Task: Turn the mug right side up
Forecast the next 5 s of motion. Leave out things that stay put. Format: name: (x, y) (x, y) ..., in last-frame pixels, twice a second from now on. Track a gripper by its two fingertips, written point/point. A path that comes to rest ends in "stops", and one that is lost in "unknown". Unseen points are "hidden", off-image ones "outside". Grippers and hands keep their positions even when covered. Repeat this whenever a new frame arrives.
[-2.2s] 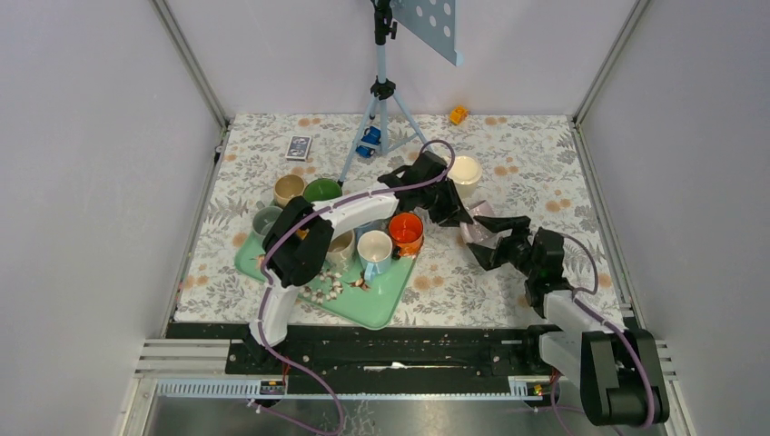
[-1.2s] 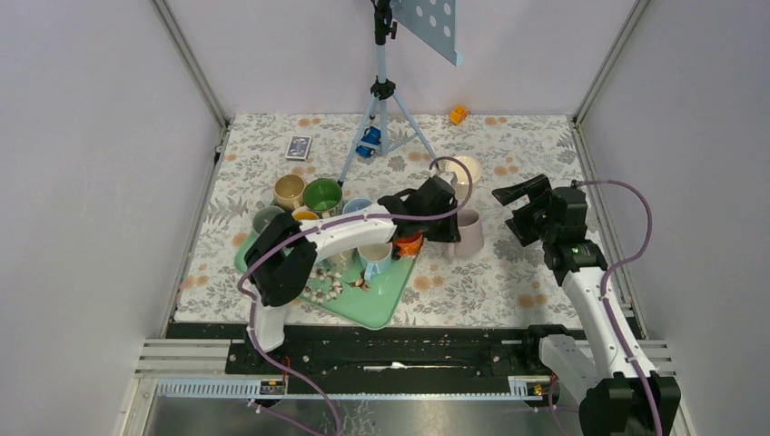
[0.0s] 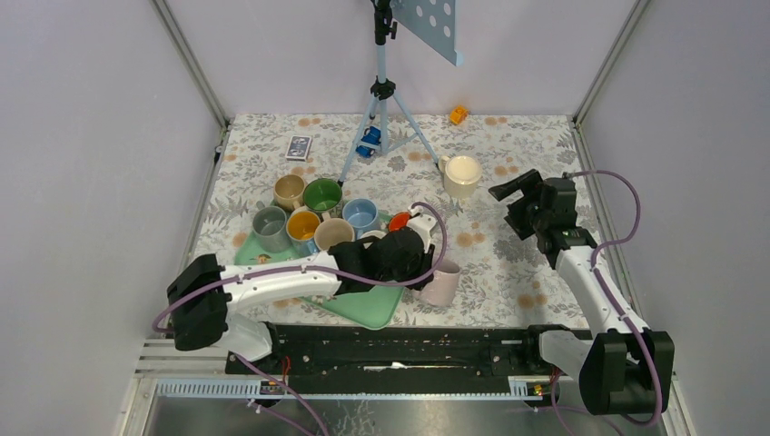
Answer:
pink mug: (440, 283) (424, 287) (405, 291) (387, 295) (382, 298) (378, 301) (374, 298) (372, 298) (372, 299) (370, 297) (366, 294)
robot's left gripper: (427, 273)/(432, 276) (413, 277)/(418, 279) (388, 287)/(394, 289) (372, 291)/(378, 292) (366, 302)/(372, 304) (360, 317)/(366, 319) (352, 317)/(358, 318) (360, 319)/(371, 323) (363, 323)/(377, 328) (346, 326)/(362, 331) (330, 316)/(347, 318)
robot's right gripper: (492, 189)/(507, 215) (489, 193)/(504, 219) (488, 195)/(502, 220) (486, 196)/(500, 222) (485, 197)/(499, 222) (483, 200)/(497, 225) stops

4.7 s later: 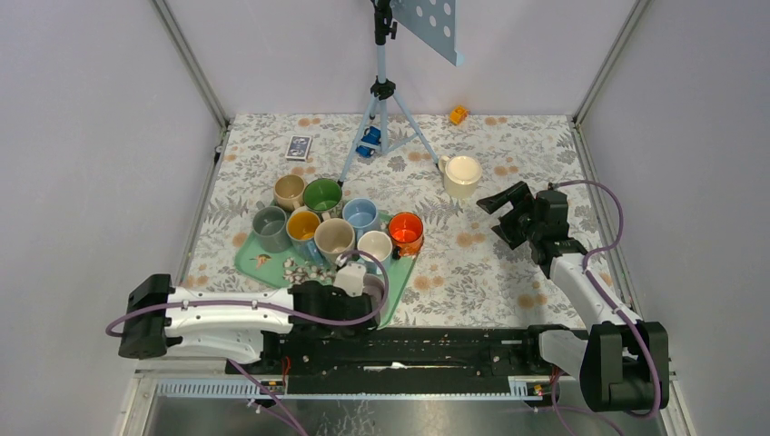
cream mug: (462, 176) (462, 176) (462, 176) (462, 176) (462, 176) (462, 176) (463, 182) (466, 200) stops
robot's left gripper: (339, 323)/(356, 327) (326, 309)/(343, 310) (325, 301)/(342, 302) (338, 293)/(358, 296) (336, 259)/(370, 264) (345, 244)/(379, 248) (346, 243)/(380, 246) (348, 243)/(381, 245) stops
robot's right gripper: (479, 202)/(493, 226) (476, 202)/(490, 226) (476, 202)/(490, 225) (470, 193)/(491, 213) (468, 152)/(495, 163) (446, 141)/(473, 143) (429, 160)/(455, 158) (446, 184)/(474, 182) (448, 175)/(471, 171) (450, 179)/(465, 176) (453, 183)/(459, 181)

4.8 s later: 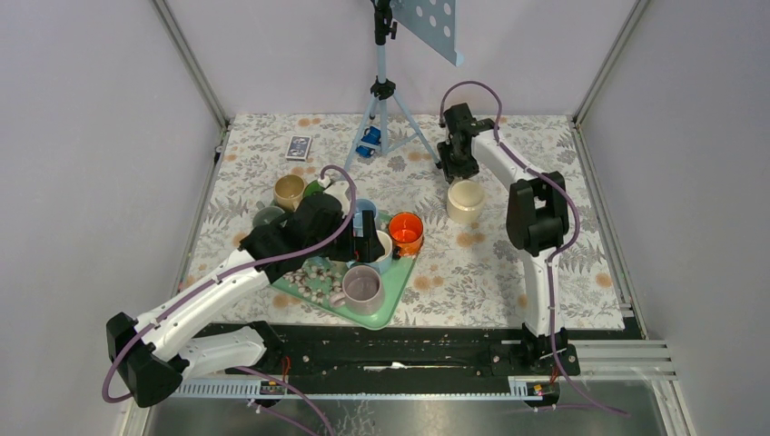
robot's right gripper: (450, 182)/(463, 179) (453, 182)/(457, 181) (459, 171)/(464, 171) (463, 171)/(468, 170) (465, 178)/(470, 178) (465, 182)/(469, 182) (463, 183)/(469, 183) (464, 194)/(473, 194) (464, 196)/(473, 196) stops

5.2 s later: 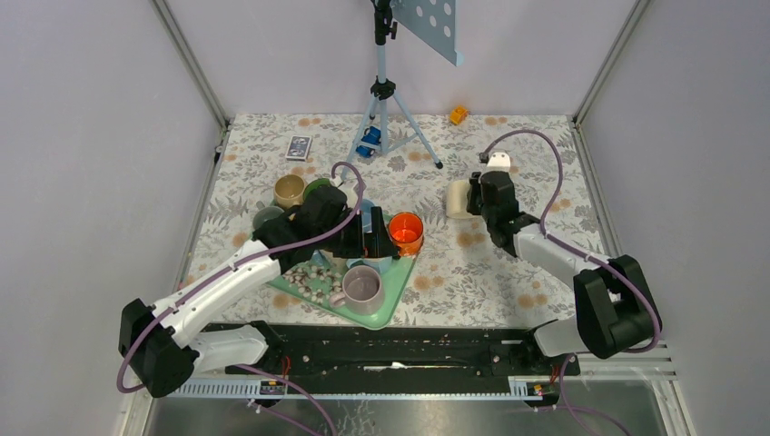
cream mug: (463, 200) (459, 199) (457, 203) (455, 207) (455, 208) (453, 211) (455, 217) stops
robot's left gripper: (367, 251)/(396, 251) (370, 247)/(399, 246) (384, 235)/(413, 233) (390, 227)/(418, 224) (389, 225)/(417, 221) (391, 224)/(419, 220) (402, 230)/(431, 226) (422, 221)/(449, 207) (429, 203)/(452, 195) stops
robot's right gripper: (470, 193)/(476, 193) (468, 198)/(473, 198) (467, 205)/(473, 205) (466, 207)/(471, 207) (465, 205)/(471, 206) (465, 212)/(470, 212) (468, 221)/(473, 221) (465, 223)/(471, 222) (464, 223)/(470, 223) (459, 227)/(470, 226) (456, 229)/(467, 230)

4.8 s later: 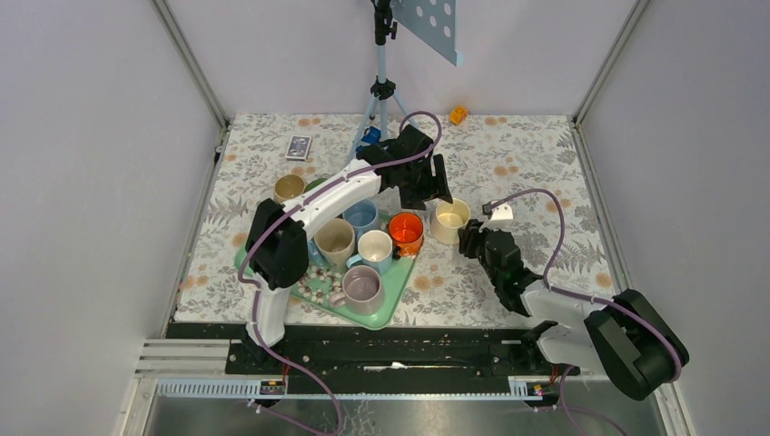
cream mug: (450, 220) (451, 222) (452, 223) (452, 223) (452, 223) (453, 223) (456, 223) (460, 228) (462, 232) (455, 230) (424, 226)
robot's left gripper: (426, 207)/(451, 200) (420, 203)/(447, 197) (427, 241)/(456, 240) (448, 248)/(473, 246) (454, 243)/(476, 239) (451, 241)/(464, 238) (457, 238)/(462, 237) (454, 246)/(460, 247) (455, 241)/(461, 243) (445, 238)/(451, 240) (414, 230)/(420, 232)
robot's right gripper: (459, 229)/(470, 229) (447, 233)/(464, 236) (467, 209)/(498, 223) (521, 197)/(553, 216) (517, 207)/(551, 221) (516, 209)/(551, 221) (517, 209)/(552, 221) (508, 206)/(542, 219) (498, 195)/(532, 208) (493, 188)/(527, 201) (482, 180)/(515, 193)

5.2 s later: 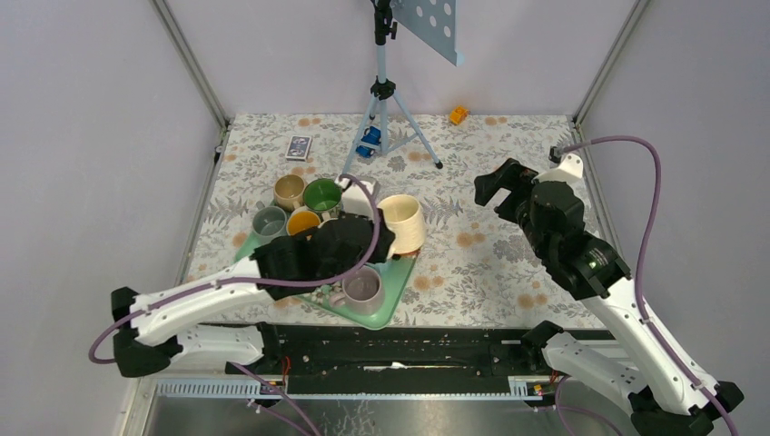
cream mug: (402, 224) (365, 236) (331, 239) (309, 245) (298, 253) (296, 261) (297, 270) (300, 272) (302, 271) stops
robot's left gripper: (387, 232)/(393, 234) (347, 244)/(354, 245) (314, 247)/(321, 247) (295, 254)/(302, 253) (291, 262)/(298, 261) (287, 271)/(293, 269) (294, 281)/(300, 279) (299, 283)/(304, 281) (304, 286)/(309, 283) (310, 290)/(316, 287) (315, 295)/(326, 290)
robot's right gripper: (478, 178)/(511, 191) (475, 176)/(508, 189) (468, 176)/(502, 188) (460, 175)/(493, 187) (457, 178)/(490, 189) (456, 180)/(489, 191) (453, 185)/(486, 195) (452, 190)/(485, 200) (451, 192)/(483, 202) (454, 195)/(485, 205) (453, 199)/(484, 209)

